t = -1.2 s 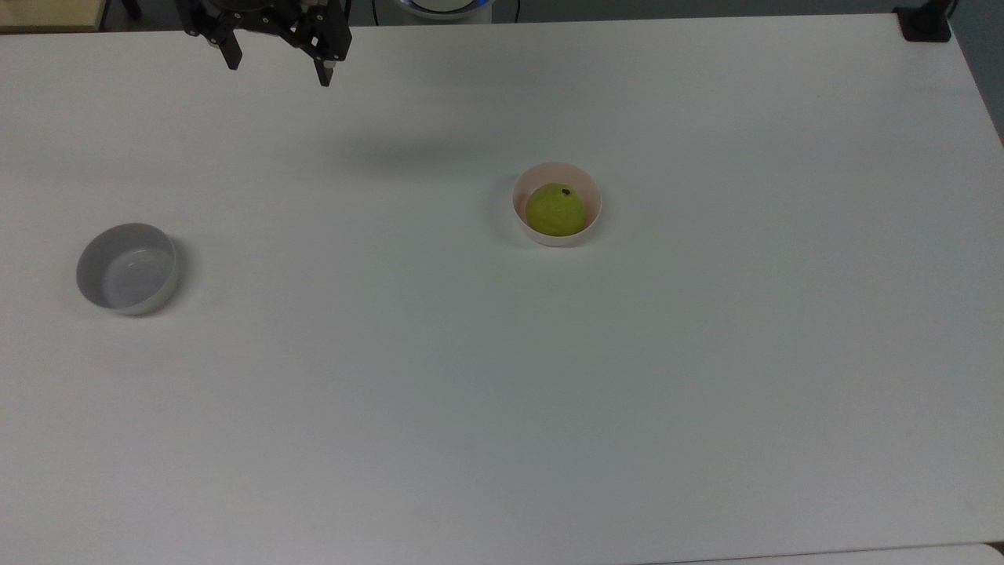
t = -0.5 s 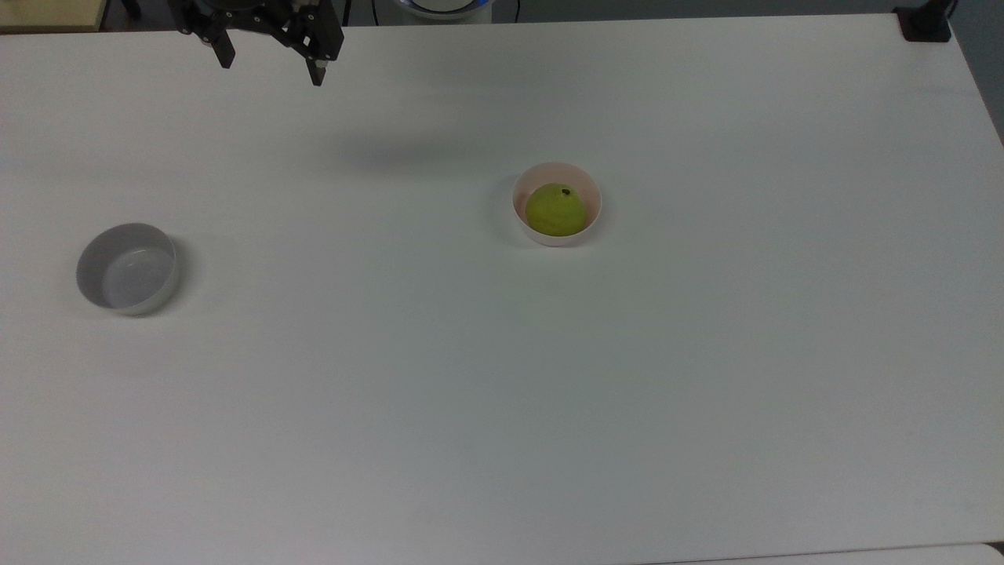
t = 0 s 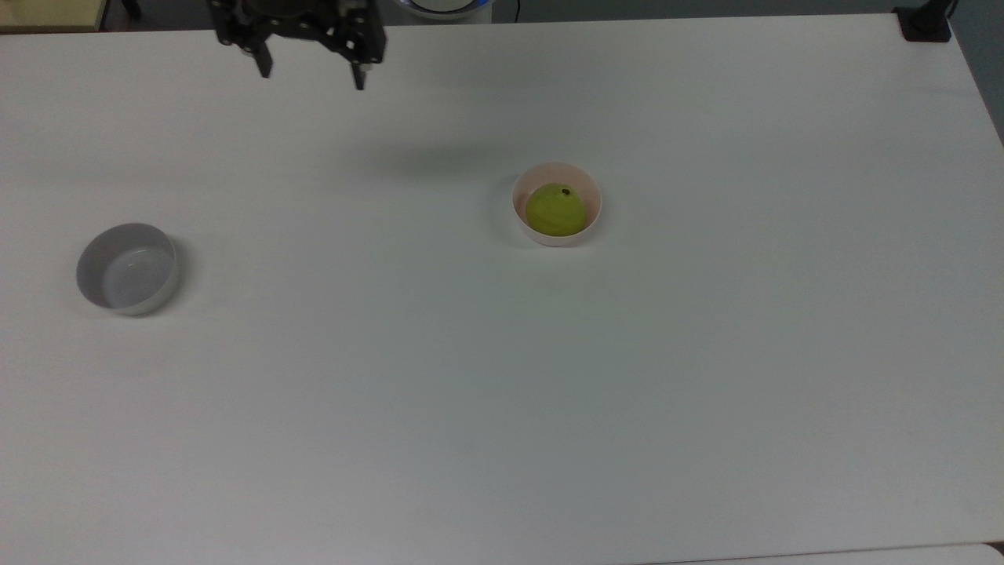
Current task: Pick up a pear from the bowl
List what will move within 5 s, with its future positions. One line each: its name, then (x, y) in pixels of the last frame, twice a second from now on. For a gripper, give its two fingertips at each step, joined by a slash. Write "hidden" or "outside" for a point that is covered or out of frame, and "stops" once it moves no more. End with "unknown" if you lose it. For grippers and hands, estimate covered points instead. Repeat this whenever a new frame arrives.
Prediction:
green pear: (555, 209) (555, 209) (555, 209) (555, 209) (555, 209) (556, 209) (558, 208) (563, 191) (540, 151) (403, 147) (333, 154)
gripper: (276, 71)/(360, 82) (428, 83)/(513, 76) (501, 84)/(581, 65) (523, 151)/(592, 127) (535, 203)/(593, 180) (529, 212)/(579, 188) (532, 212)/(569, 193) (536, 200)/(575, 180) (514, 145)/(561, 126) (378, 151)/(432, 139) (286, 140)/(343, 132)

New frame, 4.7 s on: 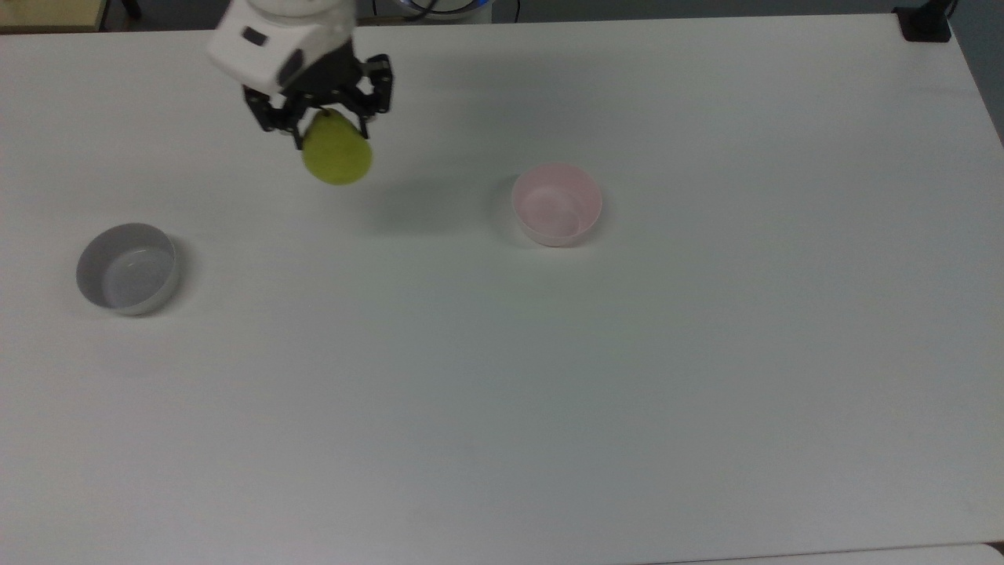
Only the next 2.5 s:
green pear: (336, 148) (332, 162) (346, 204) (365, 236) (369, 245) (369, 245)
gripper: (304, 142)/(360, 133) (298, 154)/(353, 144) (315, 197)/(365, 187) (336, 232)/(383, 220) (332, 239)/(389, 224) (307, 203)/(383, 198)

